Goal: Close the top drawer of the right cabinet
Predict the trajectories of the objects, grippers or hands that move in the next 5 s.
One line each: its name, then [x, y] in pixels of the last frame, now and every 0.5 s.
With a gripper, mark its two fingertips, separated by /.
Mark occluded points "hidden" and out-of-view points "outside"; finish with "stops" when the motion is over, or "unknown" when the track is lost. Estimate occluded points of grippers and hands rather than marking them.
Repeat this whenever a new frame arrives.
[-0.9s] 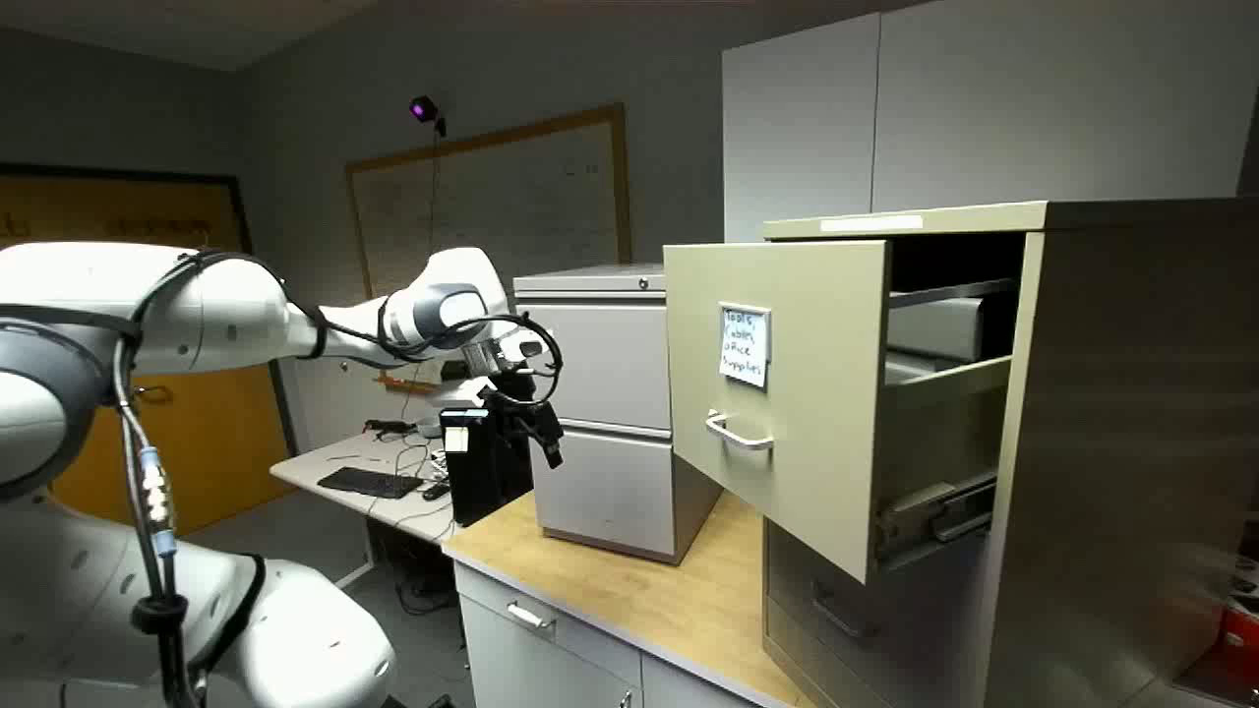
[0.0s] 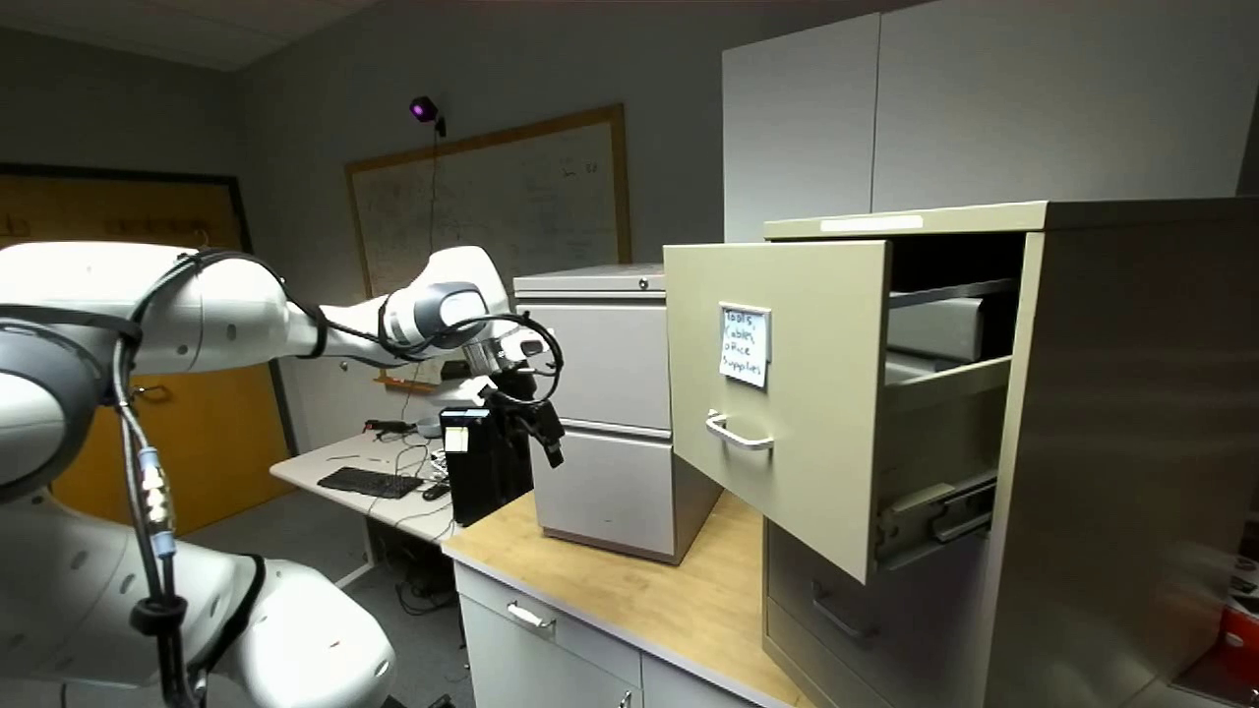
beige drawer with handwritten label: [842, 385] [842, 385] [842, 385] [842, 385] [842, 385] [846, 385] [856, 382] [870, 375] [882, 369] [893, 364] [901, 360]
gripper: [558, 462]/[527, 458] [567, 457]/[548, 451] [584, 438]/[582, 433] [635, 398]/[635, 398] [692, 330]/[692, 329] [708, 313]/[708, 312] [727, 310]/[726, 310] [761, 306]/[761, 306] [782, 304]/[782, 303] [804, 301]/[803, 300] [820, 298]/[819, 298]

